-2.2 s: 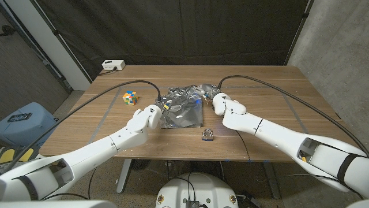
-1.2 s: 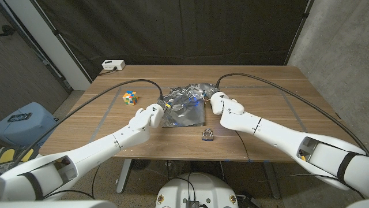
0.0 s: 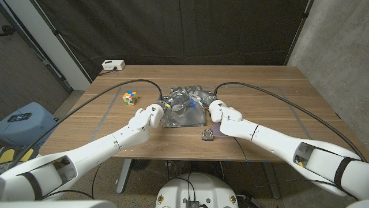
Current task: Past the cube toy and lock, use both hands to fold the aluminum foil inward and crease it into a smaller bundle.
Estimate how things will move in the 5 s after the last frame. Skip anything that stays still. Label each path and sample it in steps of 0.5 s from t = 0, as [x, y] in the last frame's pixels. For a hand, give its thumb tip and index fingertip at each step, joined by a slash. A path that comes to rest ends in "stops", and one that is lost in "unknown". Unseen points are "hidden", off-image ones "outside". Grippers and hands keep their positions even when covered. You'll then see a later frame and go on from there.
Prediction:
left robot hand: [183, 106]/[182, 93] [184, 105]/[182, 93] [184, 104]/[183, 93] [184, 104]/[183, 92] [184, 103]/[182, 92] [184, 103]/[182, 92] [184, 103]/[183, 92] [185, 103]/[184, 92] [185, 103]/[183, 91] [183, 101]/[179, 89] [181, 100]/[176, 88]

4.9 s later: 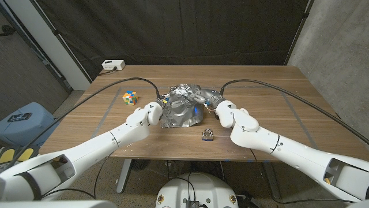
right robot hand: [190, 95]/[185, 90] [191, 99]/[187, 93] [194, 106]/[188, 99] [194, 108]/[188, 101] [193, 102]/[189, 97] [193, 102]/[189, 96] [194, 107]/[189, 100] [195, 113]/[192, 106] [196, 117]/[195, 112] [196, 117]/[196, 114] [195, 115]/[194, 111]

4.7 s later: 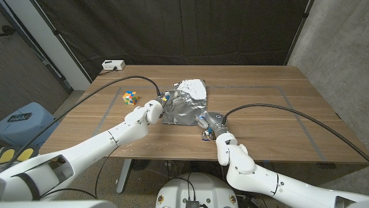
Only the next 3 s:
left robot hand: [184, 99]/[178, 85] [182, 99]/[178, 86] [181, 99]/[178, 87] [178, 97]/[179, 87] [178, 96]/[180, 86] stops
right robot hand: [196, 118]/[196, 114] [194, 113]/[193, 108] [192, 109]/[189, 103] [190, 102]/[187, 95] [191, 94]/[189, 88] [196, 88]/[193, 82] [199, 84]/[197, 77]

